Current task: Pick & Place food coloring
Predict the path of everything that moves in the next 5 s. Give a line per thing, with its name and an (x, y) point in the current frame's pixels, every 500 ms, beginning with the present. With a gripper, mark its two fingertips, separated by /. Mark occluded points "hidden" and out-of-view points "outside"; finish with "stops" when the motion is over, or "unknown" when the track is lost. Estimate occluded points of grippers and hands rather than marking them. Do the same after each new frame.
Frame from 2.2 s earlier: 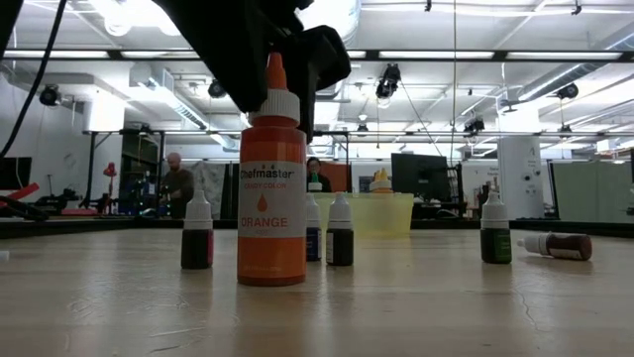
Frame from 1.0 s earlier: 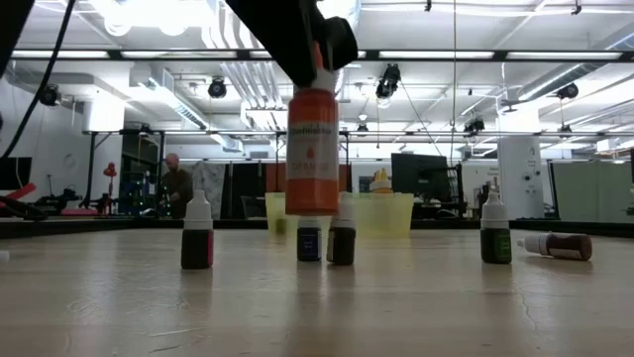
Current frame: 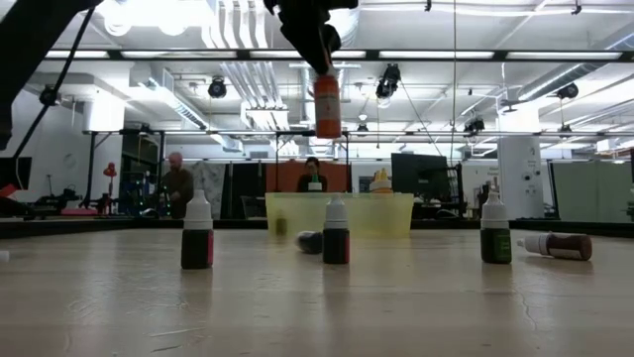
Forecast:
large orange food coloring bottle: (327, 100) (321, 121) (314, 142) (308, 162) (300, 177) (297, 187) (299, 192) (298, 198) (296, 201) stops
robot's left gripper: (326, 78)/(323, 73) (314, 99)/(314, 95) (311, 106)/(312, 104) (308, 141)/(310, 139) (298, 163)/(300, 163) (297, 163)/(299, 162) (299, 173)/(301, 172) (295, 173)/(298, 173) (295, 180)/(298, 180) stops
robot's right gripper: outside outside outside outside outside outside outside/(430, 9) stops

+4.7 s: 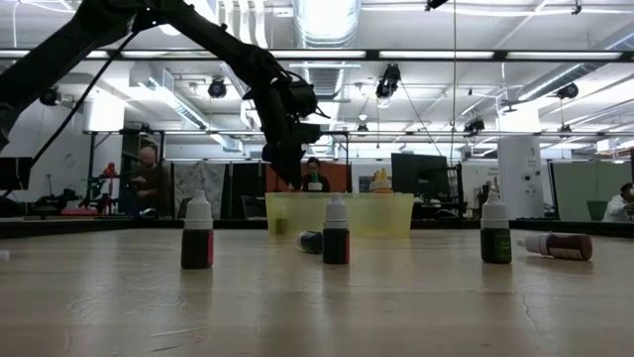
robot's left gripper: (295, 186)/(298, 186) (299, 178)/(303, 177) (296, 167)/(300, 166) (289, 156)/(293, 154) (298, 104)/(302, 99) (294, 27)/(296, 16) outside outside outside outside outside

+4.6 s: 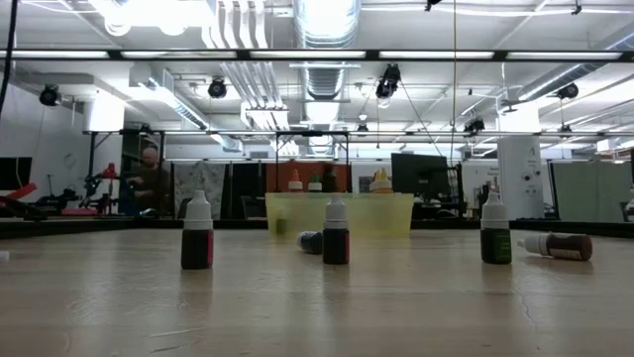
robot's left gripper: outside outside (208, 66)/(198, 42) (208, 107)/(198, 89) (170, 180)/(157, 175) (160, 205)/(145, 201) (191, 191)/(174, 185) (204, 190)/(188, 184) (217, 200)/(202, 196) (216, 213)/(200, 211) (211, 213)/(194, 211)
robot's right gripper: outside/(429, 4) outside/(430, 4) outside/(441, 11) stops

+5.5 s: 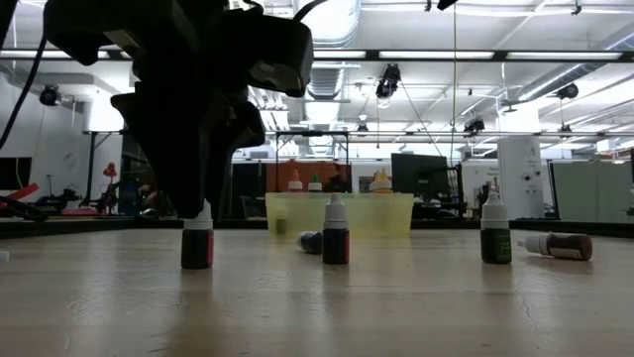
small pink-label dropper bottle: (197, 232) (199, 232) (195, 233) (200, 232) (206, 232) (211, 219) (234, 190) (297, 162) (311, 148) (307, 163) (303, 178)
robot's left gripper: (209, 213)/(198, 211) (200, 220)/(194, 219) (196, 220)/(189, 218) (202, 219)/(195, 218) (206, 219)/(200, 218) (206, 214)/(200, 212) (233, 180)/(229, 178) (292, 157)/(292, 155) (307, 144)/(308, 142) (298, 148)/(299, 147) (300, 168)/(301, 168)

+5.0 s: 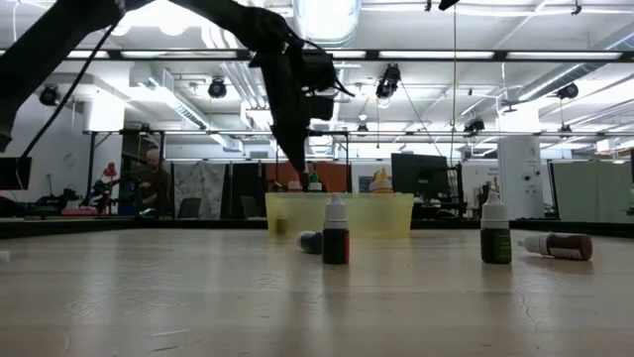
small pink-label dropper bottle: (303, 178) (300, 194) (298, 204) (298, 206) (294, 212) (288, 218) stops
robot's left gripper: (300, 168)/(301, 168) (297, 184)/(298, 183) (296, 191)/(298, 191) (295, 191)/(298, 191) (290, 199)/(292, 199) (290, 204)/(292, 204) (288, 210)/(291, 210) stops

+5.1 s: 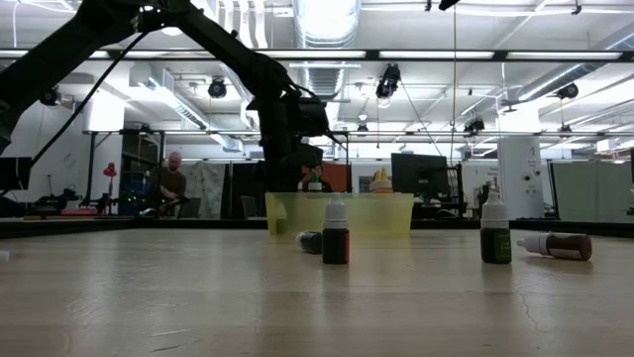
robot's left gripper: (287, 211)/(289, 210) (284, 211)/(289, 210) (289, 190)/(294, 189) (287, 159)/(291, 156) (287, 122)/(290, 117) (274, 74)/(277, 65) (246, 46)/(248, 33) outside (266, 1)/outside (305, 95)/(308, 81) (336, 143)/(341, 129)
robot's right gripper: outside/(439, 10) outside/(439, 10) outside/(438, 10) outside/(438, 10) outside/(441, 10) outside/(444, 9) outside/(443, 9) outside/(443, 9) (450, 0)/(450, 11) stops

